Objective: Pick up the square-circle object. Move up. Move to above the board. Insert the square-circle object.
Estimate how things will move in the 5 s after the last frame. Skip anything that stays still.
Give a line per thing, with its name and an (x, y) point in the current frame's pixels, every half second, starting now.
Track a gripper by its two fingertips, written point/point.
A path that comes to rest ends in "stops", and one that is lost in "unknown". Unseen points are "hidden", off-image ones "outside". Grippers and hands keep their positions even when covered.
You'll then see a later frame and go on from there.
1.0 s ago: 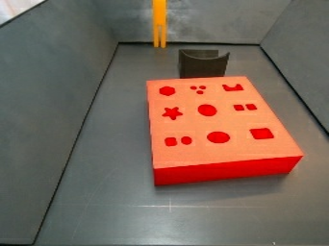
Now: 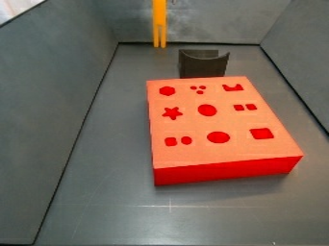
yellow two-pronged square-circle peg: (160, 22) (160, 22) (160, 22) (160, 21) (159, 21) (158, 21) (152, 21) (151, 20) (154, 15) (160, 6) (163, 2)
gripper: (174, 3)/outside (171, 6)/(144, 2) (168, 7)/(143, 4) (167, 11)/(142, 8) (165, 14)/(141, 11) (160, 14)/(146, 12) (158, 13)/(146, 12) (157, 14)/(146, 13) (157, 1)/outside outside outside

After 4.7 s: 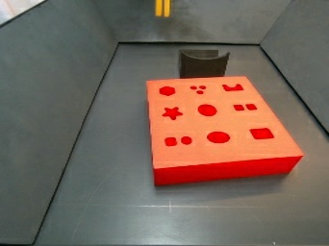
yellow two-pronged square-circle peg: (163, 3) (163, 2) (164, 2) (163, 3) (162, 5) (161, 7) (159, 17) (159, 40) (168, 72) (180, 89) (181, 91)
gripper: outside outside outside outside outside outside outside (176, 13)/(142, 14) (186, 66)/(155, 68) (195, 79)/(165, 80) (198, 84)/(169, 86)

